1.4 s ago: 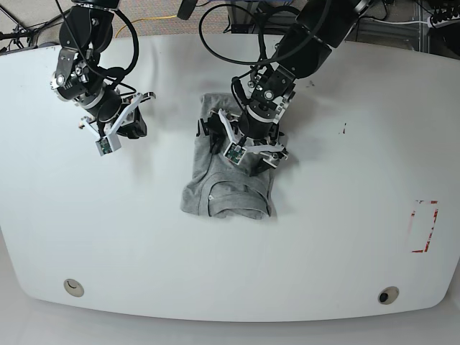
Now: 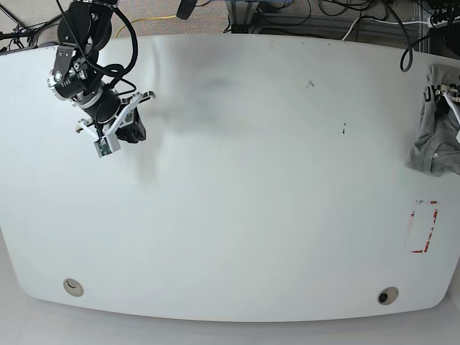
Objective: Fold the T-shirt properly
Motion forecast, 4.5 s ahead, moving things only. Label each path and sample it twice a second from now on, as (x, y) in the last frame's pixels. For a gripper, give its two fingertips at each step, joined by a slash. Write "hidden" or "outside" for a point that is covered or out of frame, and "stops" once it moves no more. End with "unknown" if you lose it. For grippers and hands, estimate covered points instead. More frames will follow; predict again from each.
robot's left gripper: outside/(437, 122) outside/(456, 138) (438, 182)/(411, 163) (386, 167)/(354, 153) (363, 120)/(329, 106) (348, 49)/(316, 32) outside outside (317, 1)/outside (321, 6)/(299, 0)
robot's right gripper: (143, 141)/(138, 143) (143, 137)/(138, 139) (142, 143)/(137, 145) (147, 126)/(142, 127) (153, 68)/(148, 70) (152, 10)/(147, 11) outside outside (176, 0)/outside (175, 5)/(171, 5)

